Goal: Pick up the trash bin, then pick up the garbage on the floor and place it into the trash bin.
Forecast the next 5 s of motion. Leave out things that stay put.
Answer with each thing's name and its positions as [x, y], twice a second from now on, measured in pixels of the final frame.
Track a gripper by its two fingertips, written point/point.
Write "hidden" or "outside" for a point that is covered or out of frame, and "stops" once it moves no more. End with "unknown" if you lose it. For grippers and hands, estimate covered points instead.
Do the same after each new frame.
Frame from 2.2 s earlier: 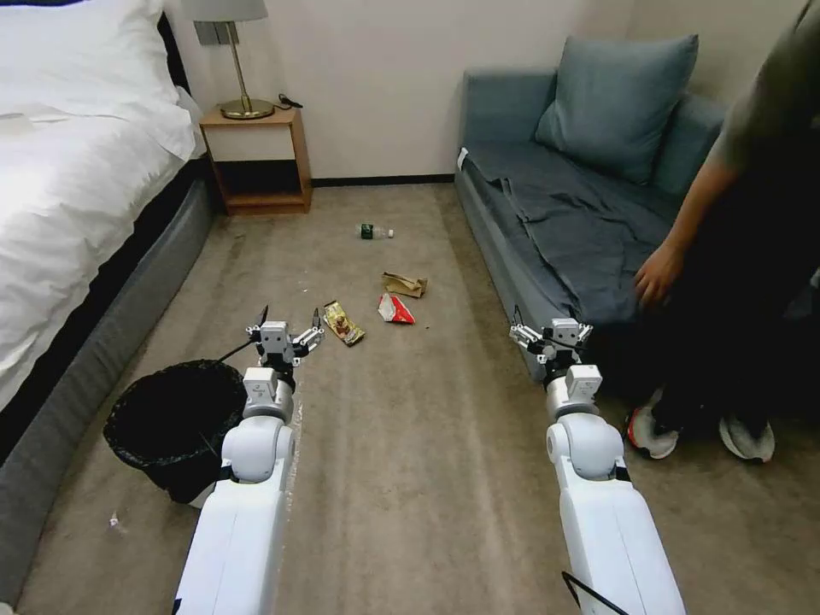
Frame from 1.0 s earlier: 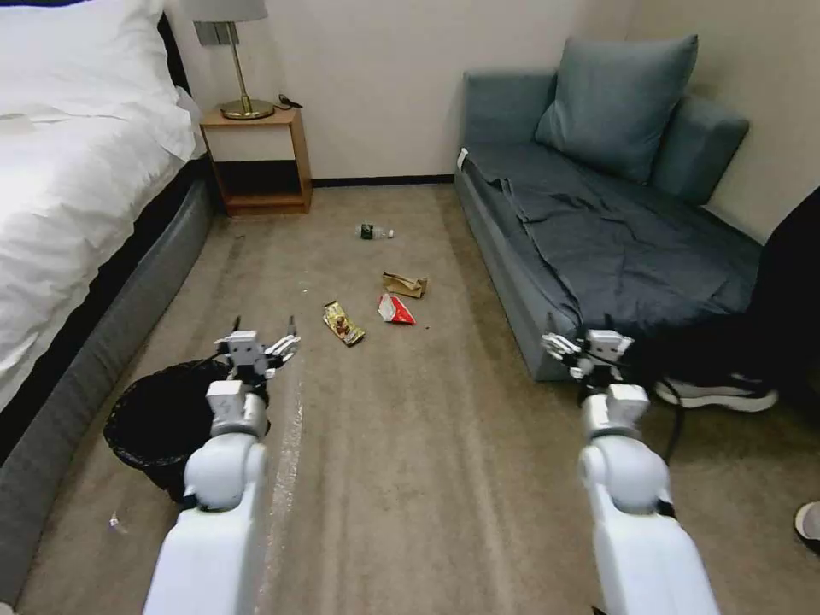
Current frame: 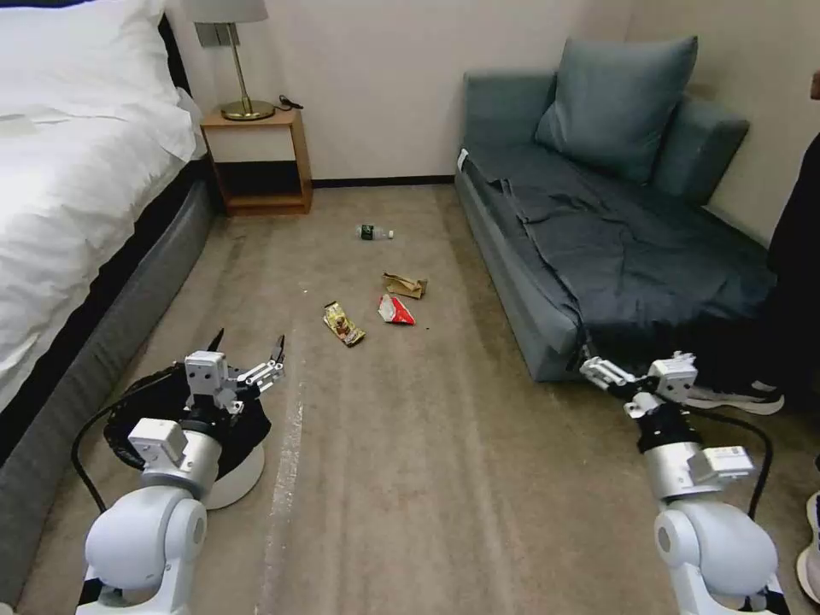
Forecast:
trash bin with black liner: [188, 433] [188, 433] [188, 433] [189, 433] [191, 432] [196, 430] [207, 424] [212, 406] [211, 394] [210, 381] [208, 372]
robot's left gripper: [220, 338]/[282, 343] [138, 393]/[200, 369] [91, 447]/[146, 402] [82, 483]/[134, 435] [137, 464]/[176, 422] [147, 461]/[165, 441] [154, 459]/[156, 457] [147, 412]/[150, 411] [140, 375]/[143, 374] stops
robot's right gripper: [655, 324]/[587, 329] [606, 330]/[546, 349] [580, 356]/[525, 364] [581, 357]/[526, 365] [580, 361]/[524, 371] [587, 357]/[530, 366] [586, 357]/[529, 367] [598, 346]/[538, 349] [592, 341]/[532, 345] [597, 345]/[536, 349] [598, 349]/[538, 354]

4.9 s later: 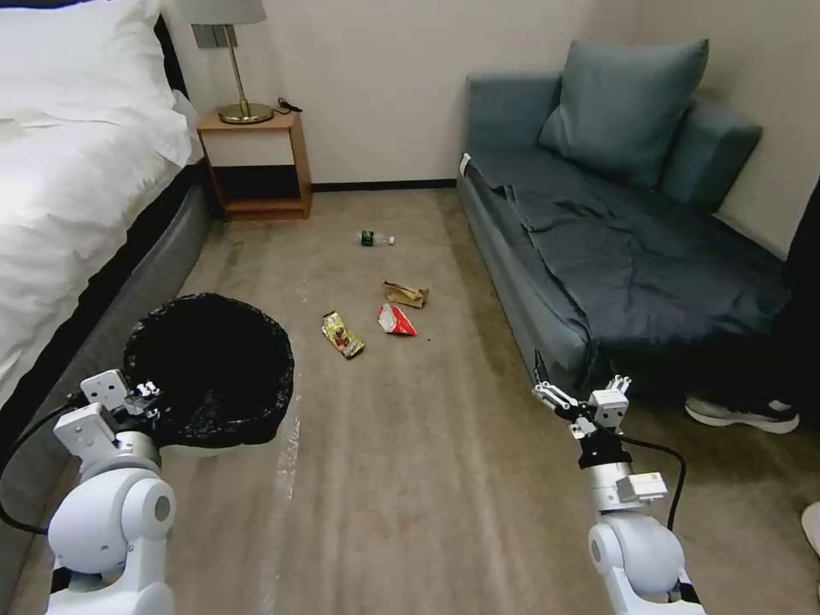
crushed red and white paper cup: [396, 322] [396, 335] [397, 350] [396, 361] [397, 375] [397, 392] [396, 414] [394, 446] [393, 471] [393, 483] [393, 483]
crumpled brown paper bag: [406, 296] [406, 307] [407, 319] [407, 330] [407, 341] [409, 356] [409, 374] [406, 400] [405, 421] [405, 430] [405, 430]
yellow snack wrapper: [341, 336] [340, 349] [338, 365] [335, 378] [333, 393] [332, 411] [327, 436] [319, 473] [314, 501] [313, 515] [313, 515]
robot's left gripper: [138, 379]/[141, 378] [137, 381]/[140, 379] [137, 380]/[140, 379] [134, 379]/[137, 378] [134, 377]/[137, 376] [138, 375]/[141, 374] [140, 379]/[143, 377] [138, 379]/[141, 378] [136, 374]/[139, 373] [141, 374]/[144, 372] [154, 375]/[156, 374]
robot's right gripper: [598, 348]/[537, 354] [599, 350]/[538, 356] [598, 350]/[538, 356] [593, 350]/[533, 357] [593, 350]/[534, 356] [596, 348]/[537, 354] [588, 355]/[530, 362] [582, 357]/[524, 365] [550, 341]/[497, 352] [454, 339]/[410, 358] [429, 405]/[390, 422]

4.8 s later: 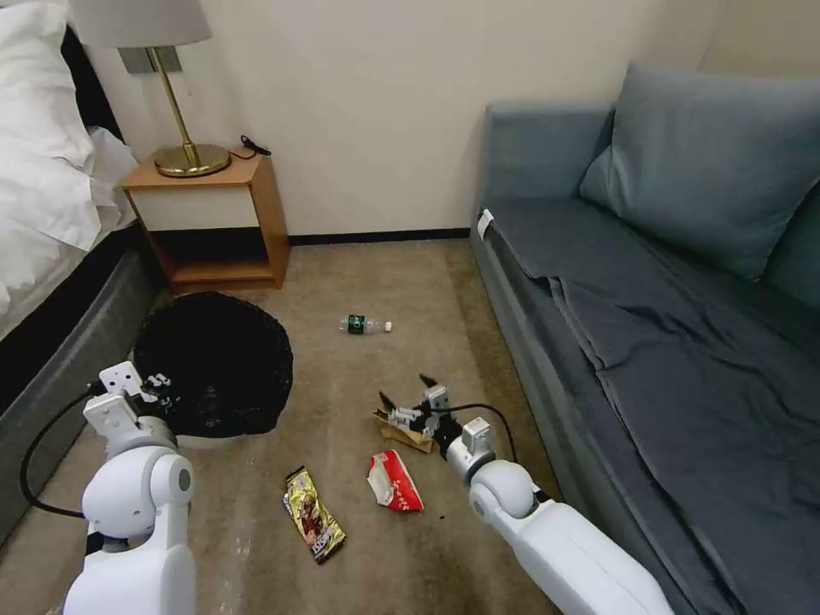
trash bin with black liner: [213, 368] [223, 377] [222, 383] [222, 388] [223, 388] [225, 387] [226, 386] [229, 384] [237, 381] [243, 383] [247, 382]
crushed red and white paper cup: [393, 483] [393, 483] [393, 483] [393, 483] [394, 480] [394, 477] [394, 435] [389, 316] [300, 287] [254, 325] [253, 394]
robot's left gripper: [146, 372]/[149, 371] [156, 380]/[159, 379] [155, 387]/[158, 386] [155, 392]/[157, 391] [157, 389]/[159, 387] [158, 389]/[161, 388] [158, 389]/[161, 388] [164, 389]/[167, 388] [174, 385]/[176, 384] [178, 386]/[180, 385] [182, 386]/[185, 384]
robot's right gripper: [422, 377]/[382, 395] [410, 434]/[371, 447] [402, 454]/[364, 470] [406, 464]/[370, 482] [400, 477]/[380, 488] [391, 480]/[389, 481] [390, 453]/[390, 453] [389, 325]/[389, 325] [293, 282]/[293, 282] [246, 336]/[246, 336] [252, 343]/[236, 352]

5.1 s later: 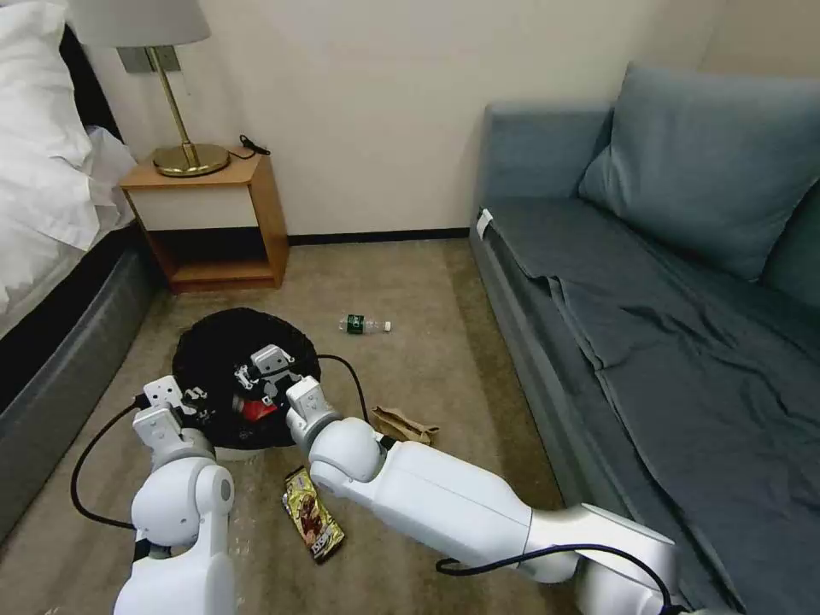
crumpled brown paper bag: [405, 430] [405, 430] [405, 430] [405, 430] [404, 430] [402, 428] [402, 424] [392, 379] [322, 286] [217, 300] [231, 354]
robot's right gripper: [255, 343]/[233, 355] [366, 274]/[322, 292] [401, 362]/[370, 389] [390, 405]/[367, 438] [418, 415]/[393, 443] [417, 427]/[401, 443] [410, 430]/[407, 432] [405, 387]/[405, 387] [326, 291]/[326, 291] [232, 325]/[232, 326] [249, 347]/[235, 357]

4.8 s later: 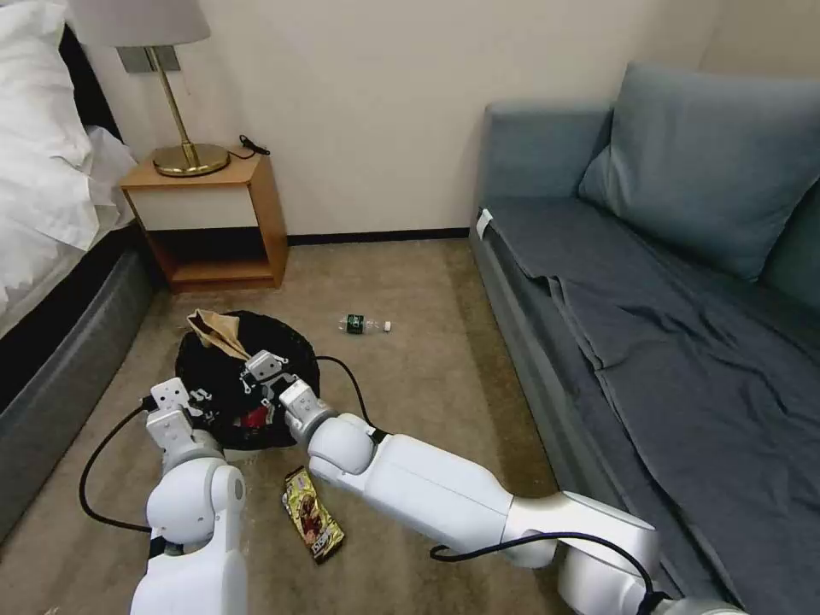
trash bin with black liner: [247, 383] [249, 382] [235, 377] [229, 376] [233, 379] [232, 383] [229, 387] [230, 385] [229, 384] [228, 383] [237, 384]
crushed red and white paper cup: [255, 415] [255, 414] [239, 411] [232, 412] [235, 415] [233, 420] [227, 425] [229, 422] [229, 421] [229, 419] [240, 420]
crumpled brown paper bag: [220, 336] [246, 382] [248, 388] [248, 392] [250, 396] [249, 400] [245, 403] [246, 401] [245, 400] [245, 399] [254, 401]
yellow snack wrapper: [313, 515] [313, 515] [313, 515] [313, 515] [313, 515] [313, 515] [312, 515] [312, 512] [324, 494] [336, 476] [374, 353]
robot's left gripper: [184, 388]/[187, 387] [185, 385]/[187, 384] [170, 382]/[172, 381] [160, 379]/[163, 377] [167, 385]/[170, 384] [166, 389]/[169, 388] [161, 394]/[164, 393] [164, 391]/[167, 390] [165, 390]/[168, 389] [164, 390]/[167, 389] [170, 392]/[173, 391]
robot's right gripper: [241, 351]/[237, 354] [259, 344]/[230, 366] [352, 284]/[307, 304] [372, 382]/[335, 405] [326, 457]/[295, 495] [317, 497]/[291, 542] [320, 506]/[297, 550] [326, 508]/[310, 540] [324, 512]/[320, 520] [332, 507]/[332, 507] [388, 377]/[387, 377]

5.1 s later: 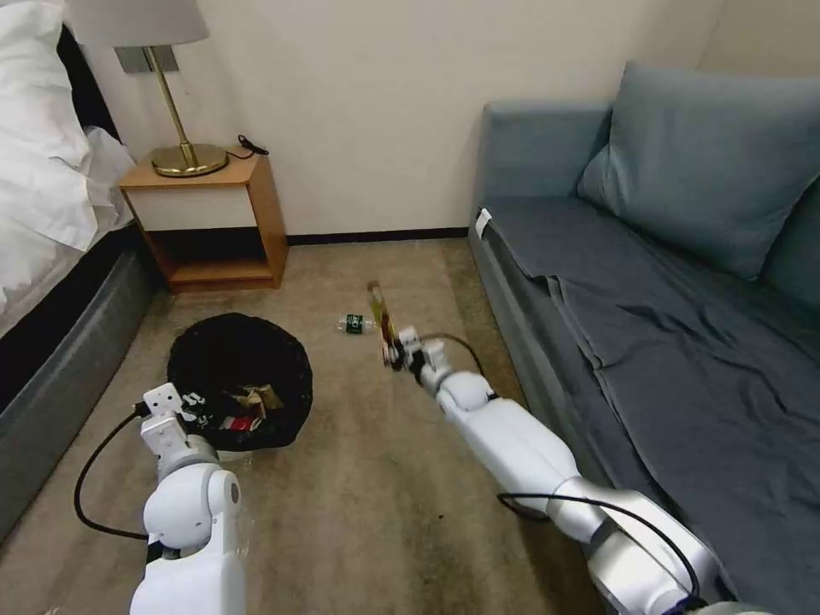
trash bin with black liner: [240, 384] [246, 384] [248, 380] [250, 379] [259, 381] [267, 380] [259, 381] [250, 386] stops
crumpled brown paper bag: [256, 401] [261, 400] [262, 396] [263, 395] [273, 397] [283, 395] [276, 397] [269, 400] stops
yellow snack wrapper: [383, 323] [310, 282] [275, 330] [254, 381] [264, 404] [275, 408] [268, 410] [261, 413] stops
robot's left gripper: [174, 391]/[177, 390] [183, 390]/[186, 388] [188, 387]/[190, 386] [187, 383]/[190, 382] [197, 388]/[199, 387] [208, 378]/[210, 378] [199, 382]/[201, 382] [188, 389]/[190, 388] stops
robot's right gripper: [387, 350]/[387, 350] [310, 302]/[310, 302] [250, 349]/[249, 349] [269, 367]/[258, 377] [361, 288]/[323, 306] [510, 307]/[463, 311] [513, 329]/[466, 334] [502, 333]/[456, 341] [499, 338]/[454, 346] [498, 340]/[453, 348] [494, 344]/[449, 353]

